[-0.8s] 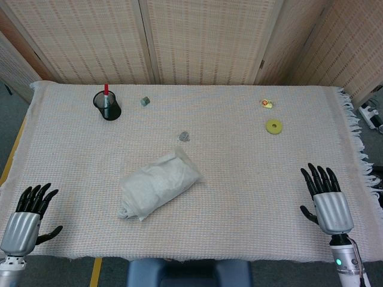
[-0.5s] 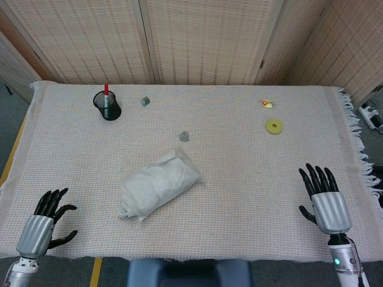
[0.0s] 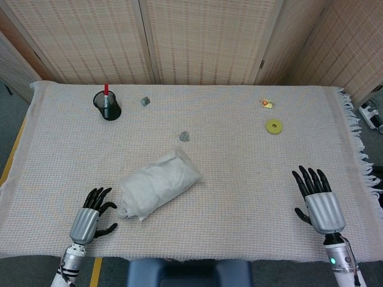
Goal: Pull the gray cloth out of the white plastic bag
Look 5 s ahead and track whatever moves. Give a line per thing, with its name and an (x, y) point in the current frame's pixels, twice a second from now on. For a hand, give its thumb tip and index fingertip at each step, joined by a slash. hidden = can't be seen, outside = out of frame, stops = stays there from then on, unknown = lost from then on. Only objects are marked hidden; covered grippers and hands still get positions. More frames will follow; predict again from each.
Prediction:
left robot hand: (116, 224)/(116, 207) (124, 218)/(123, 205) (127, 217)/(125, 206) (129, 217)/(128, 208) (133, 220)/(133, 212) (134, 218)/(133, 210) (132, 216)/(131, 208) (130, 214)/(130, 207) (129, 214)/(129, 206) (128, 213)/(127, 206) (124, 210)/(123, 203)
right robot hand: (296, 209)/(293, 172) (295, 210)/(292, 173) (295, 211)/(292, 173) (288, 210)/(285, 176) (252, 201)/(248, 181) (218, 186)/(216, 172) (202, 179)/(201, 168) (199, 177)/(197, 165) (199, 175)/(198, 167) (199, 172)/(197, 169) (204, 170)/(202, 166)

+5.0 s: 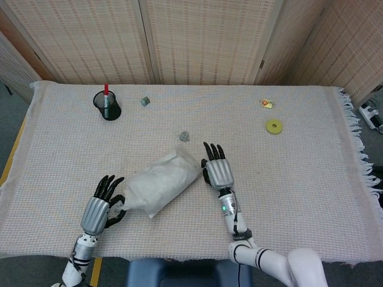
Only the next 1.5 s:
gray cloth: (159, 182) (142, 185) (121, 189) (118, 192)
white plastic bag: (163, 181) (186, 168) (226, 161) (235, 164)
left robot hand: (124, 210)/(123, 203) (100, 198)/(98, 191) (71, 192)/(70, 184) (72, 210)/(70, 178)
right robot hand: (204, 170)/(202, 166) (226, 161)/(224, 158) (267, 155)/(265, 151) (290, 178)/(293, 146)

